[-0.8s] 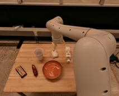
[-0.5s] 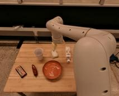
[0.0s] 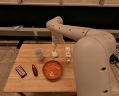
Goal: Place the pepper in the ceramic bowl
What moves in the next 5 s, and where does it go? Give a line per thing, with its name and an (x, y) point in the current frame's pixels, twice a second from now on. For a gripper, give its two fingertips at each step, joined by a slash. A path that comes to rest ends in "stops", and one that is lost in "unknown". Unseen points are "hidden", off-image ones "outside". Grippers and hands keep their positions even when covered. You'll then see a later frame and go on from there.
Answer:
robot's right gripper: (64, 46)/(54, 52) (64, 46)/(54, 52) (64, 46)/(54, 52) (64, 46)/(54, 52) (62, 47)/(52, 54) (53, 53)/(43, 61) (44, 58)/(33, 69) (40, 63)/(30, 74) (39, 66)/(30, 77) (39, 68)/(29, 78) (37, 69)/(29, 78)

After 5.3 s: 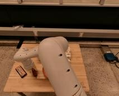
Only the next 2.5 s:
dark red pepper: (34, 71) (35, 71) (36, 66) (43, 62) (51, 64) (54, 65)
robot's right gripper: (36, 71)/(31, 76) (35, 72)/(34, 73) (35, 68)/(35, 68) (43, 62)/(42, 62) (52, 64)/(49, 67) (58, 62)/(49, 68)

